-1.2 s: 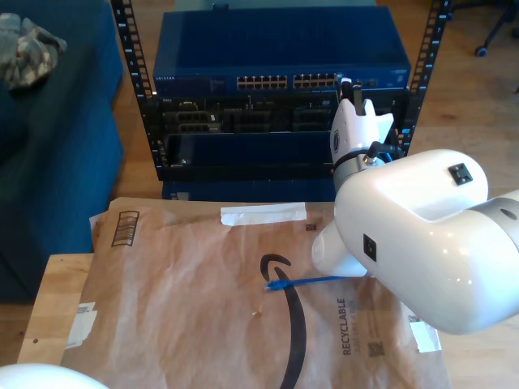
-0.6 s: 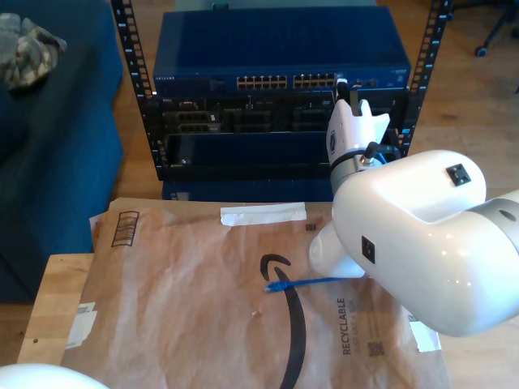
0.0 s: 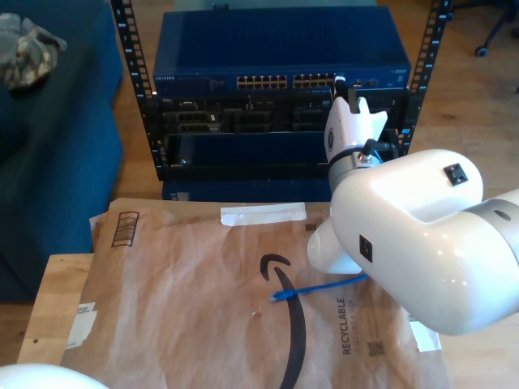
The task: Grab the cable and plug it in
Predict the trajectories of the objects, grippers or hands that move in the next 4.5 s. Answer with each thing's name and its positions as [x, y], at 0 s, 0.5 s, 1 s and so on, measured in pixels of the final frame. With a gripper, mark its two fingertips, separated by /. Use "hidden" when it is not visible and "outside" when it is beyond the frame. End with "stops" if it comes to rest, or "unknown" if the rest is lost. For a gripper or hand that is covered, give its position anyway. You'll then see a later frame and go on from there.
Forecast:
blue ethernet cable: [405, 215] [405, 216] [409, 220] [410, 222] stops
robot's right gripper: [340, 86]/[339, 90] [336, 83]/[334, 98] [361, 95]/[359, 117] [480, 103]/[486, 140] outside outside outside outside outside outside

